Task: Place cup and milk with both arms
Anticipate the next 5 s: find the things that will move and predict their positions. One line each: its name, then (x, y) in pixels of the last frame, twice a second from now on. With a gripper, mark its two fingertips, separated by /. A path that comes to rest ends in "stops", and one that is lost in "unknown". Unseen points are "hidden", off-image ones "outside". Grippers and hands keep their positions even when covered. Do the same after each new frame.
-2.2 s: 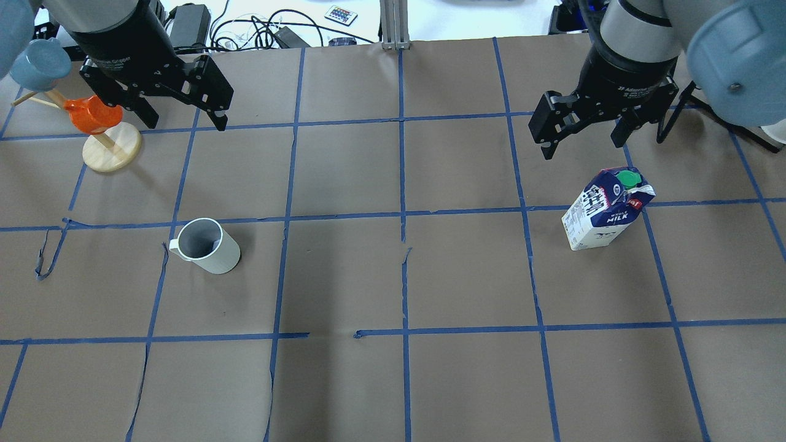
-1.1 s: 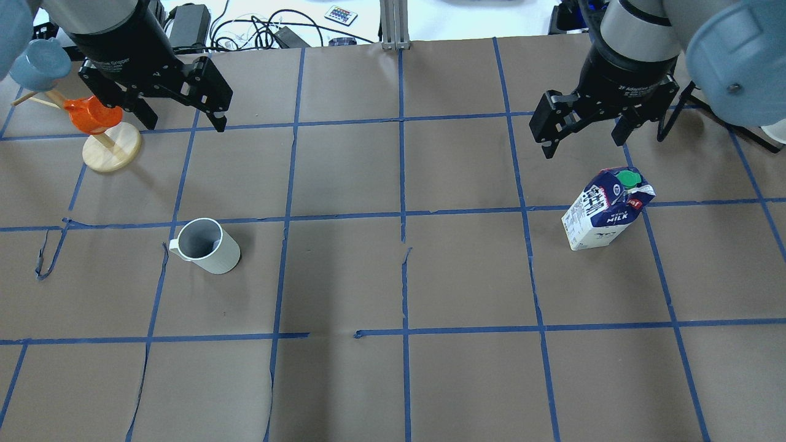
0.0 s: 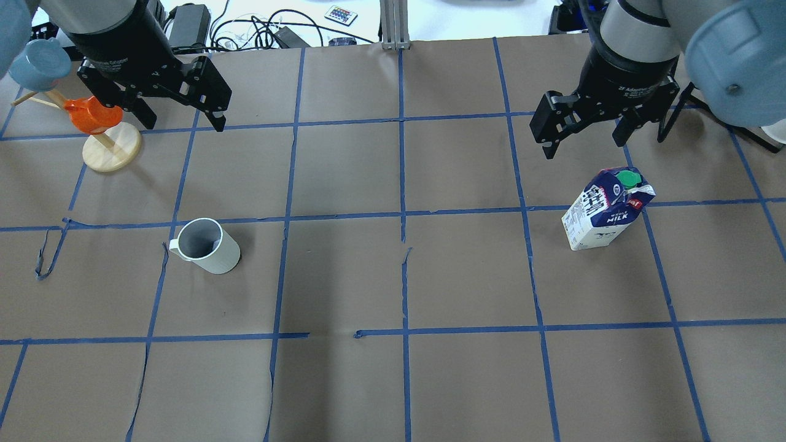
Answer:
white mug: (208, 246) (208, 246) (208, 246) (208, 246) (208, 246) (208, 246) (208, 246) (210, 241) (207, 234) (222, 216) (261, 196)
robot's left gripper: (156, 125)/(220, 127) (157, 127)/(221, 128) (158, 127)/(221, 128) (147, 134)/(209, 132) (128, 182)/(181, 179) (142, 226)/(188, 224) (156, 250)/(193, 245) (170, 255)/(190, 247) (180, 243)/(184, 241) (182, 219)/(184, 218) (232, 192)/(234, 192)
robot's right gripper: (550, 153)/(614, 142) (551, 153)/(614, 142) (552, 153)/(616, 142) (553, 152)/(617, 142) (554, 151)/(618, 140) (557, 147)/(621, 137) (582, 137)/(647, 131) (597, 135)/(662, 131) (613, 135)/(672, 129) (596, 155)/(648, 148) (589, 176)/(639, 165)

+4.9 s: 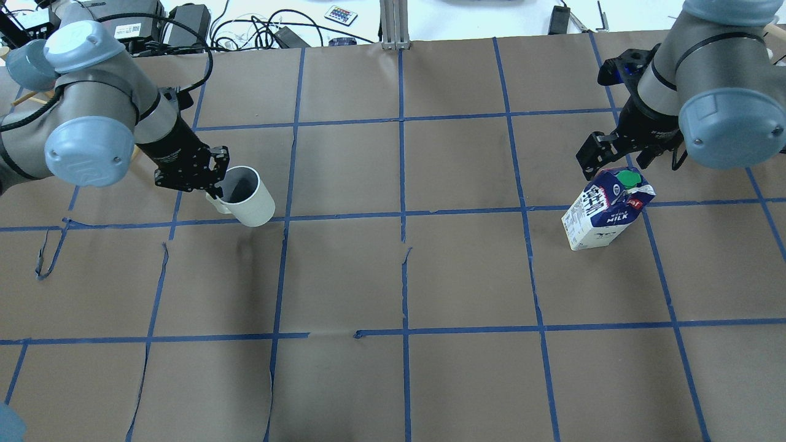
white mug: (246, 196) (318, 189) (358, 154) (388, 139) (402, 149) stops
blue and white milk carton: (605, 210) (605, 210) (605, 210) (609, 208) (605, 194) (585, 165) (565, 135) (512, 117) (472, 123) (458, 130) (457, 134)
robot's left gripper: (219, 195)/(220, 195) (296, 194)/(298, 193) (335, 149)/(337, 148) (377, 136)/(379, 135) (382, 154)/(385, 152) (363, 152)/(387, 138) (302, 133)/(346, 113) (224, 128)/(278, 116) (190, 150)/(252, 141) (198, 152)/(257, 142) (197, 150)/(257, 141)
robot's right gripper: (589, 174)/(639, 164) (598, 182)/(647, 173) (601, 192)/(649, 185) (606, 192)/(639, 187) (615, 182)/(632, 180) (611, 153)/(628, 151) (572, 115)/(588, 114) (511, 91)/(528, 92) (467, 97)/(482, 100) (453, 111)/(470, 113) (444, 117)/(469, 119)

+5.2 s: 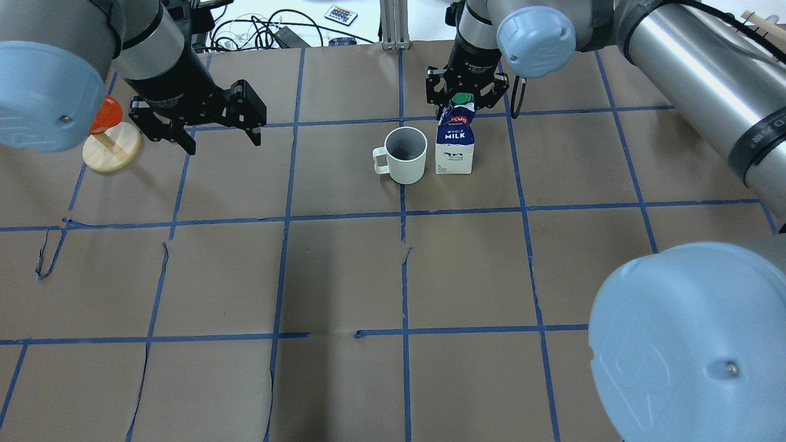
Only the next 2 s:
robot's right gripper: (442, 116)/(468, 118) (442, 94)/(492, 98) (482, 93)/(539, 91) (506, 116)/(566, 110) (530, 116)/(592, 112)

